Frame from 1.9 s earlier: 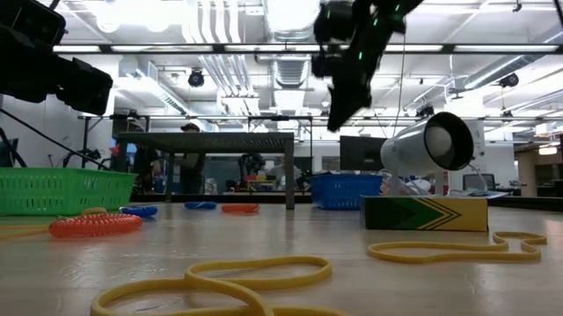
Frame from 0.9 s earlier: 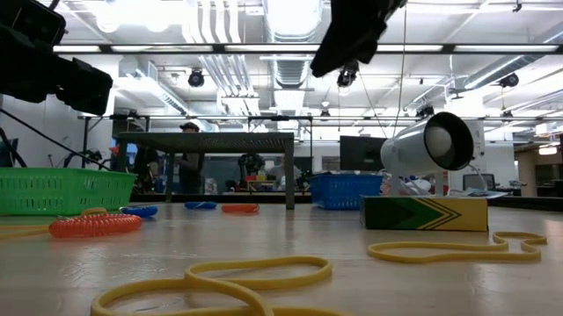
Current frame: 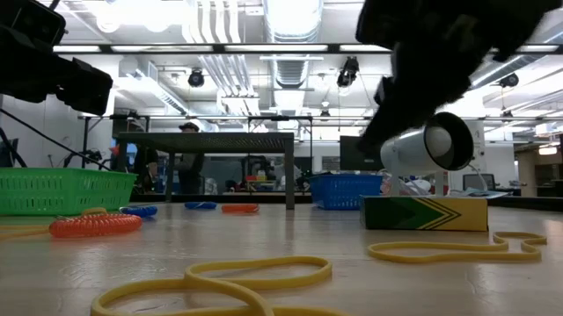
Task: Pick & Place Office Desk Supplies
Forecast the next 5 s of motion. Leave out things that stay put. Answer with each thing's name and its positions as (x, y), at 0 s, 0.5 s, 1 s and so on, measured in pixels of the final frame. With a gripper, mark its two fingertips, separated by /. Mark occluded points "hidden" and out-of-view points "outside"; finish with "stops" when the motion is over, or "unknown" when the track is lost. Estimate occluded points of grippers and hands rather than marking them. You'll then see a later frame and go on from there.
yellow rubber band: (460, 249) (460, 249) (460, 249) (460, 249) (460, 249) (460, 249) (447, 218) (433, 183) (350, 99) (347, 109) (349, 123)
robot's right gripper: (368, 143)/(364, 148) (385, 172)/(375, 176) (417, 208)/(405, 208) (426, 240)/(418, 237) (421, 251)/(419, 250) (418, 240)/(418, 240) (400, 200)/(400, 200) (369, 106)/(369, 106) (355, 28)/(355, 28) (349, 60)/(349, 60) (343, 82)/(343, 82)

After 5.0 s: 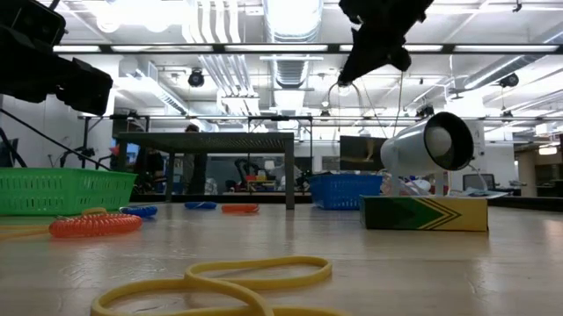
yellow rubber band: (349, 123) (350, 133) (344, 157) hidden hidden hidden hidden hidden hidden hidden hidden
robot's right gripper: (343, 82)/(343, 82) (343, 97)/(343, 97) (337, 130)/(337, 130) (332, 162)/(332, 162) (337, 176)/(338, 176) (340, 177)/(340, 177) (341, 177)/(345, 179) (340, 176)/(345, 179) (332, 134)/(336, 138) (329, 23)/(329, 30) outside

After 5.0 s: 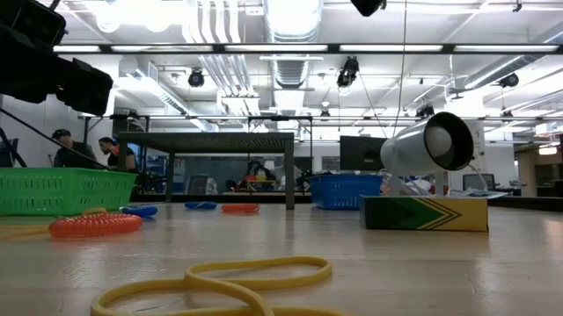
yellow rubber band: (223, 291) (223, 291) (223, 291) (223, 291) (223, 291) (223, 291) (223, 291) (224, 287) (229, 270) (257, 231) (278, 149)
robot's right gripper: outside (323, 18)/(315, 32) outside/(328, 4) (329, 132)/(311, 139) (330, 229)/(310, 224) (328, 292)/(308, 278) (325, 290)/(315, 283) (320, 284)/(320, 284) (312, 204)/(312, 204) (295, 102)/(295, 103) outside

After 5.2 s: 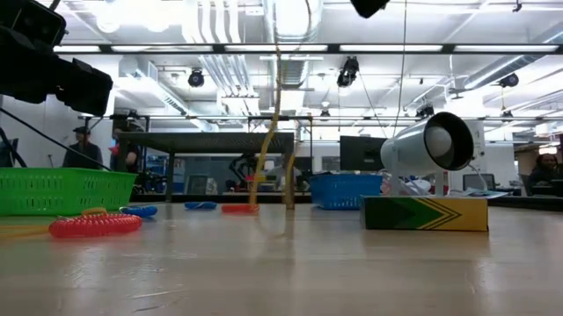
yellow rubber band: (281, 110) (300, 110) (305, 122) (302, 137) (317, 139) (330, 141) (333, 159) (334, 178) hidden hidden hidden
robot's right gripper: outside (309, 9)/(309, 9) (304, 40)/(304, 40) (309, 77)/(309, 77) (327, 91)/(327, 91) (335, 96)/(335, 96) (333, 124)/(333, 124) (335, 155)/(336, 155) (340, 175)/(340, 175) (341, 180)/(341, 180) (341, 181)/(342, 181)

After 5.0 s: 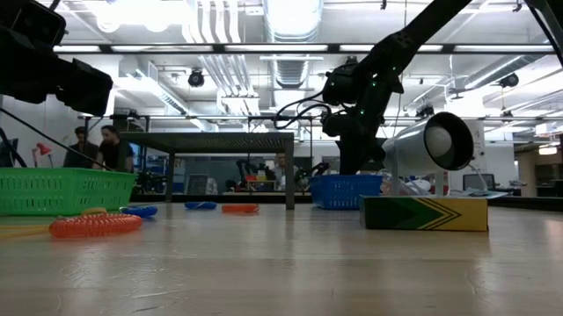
robot's right gripper: (341, 181)/(342, 181) (339, 180)/(343, 182) (339, 179)/(343, 182) (338, 178)/(345, 182) (337, 174)/(344, 176) (332, 163)/(339, 167) (331, 162)/(338, 165) (324, 134)/(331, 140) (300, 85)/(302, 95) (274, 60)/(273, 70) (261, 67)/(260, 76)

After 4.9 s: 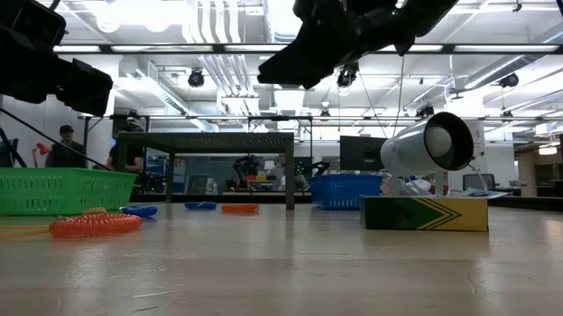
robot's left gripper: (110, 84)/(77, 71) (110, 84)/(77, 71) (110, 84)/(77, 71) (110, 84)/(77, 71) (110, 84)/(77, 71) (114, 87)/(86, 70) (135, 69)/(116, 49) (117, 104)/(112, 85) (40, 152)/(31, 137) (22, 179)/(16, 169) outside
robot's right gripper: (261, 68)/(259, 77) (289, 69)/(288, 75) (330, 54)/(327, 62) stops

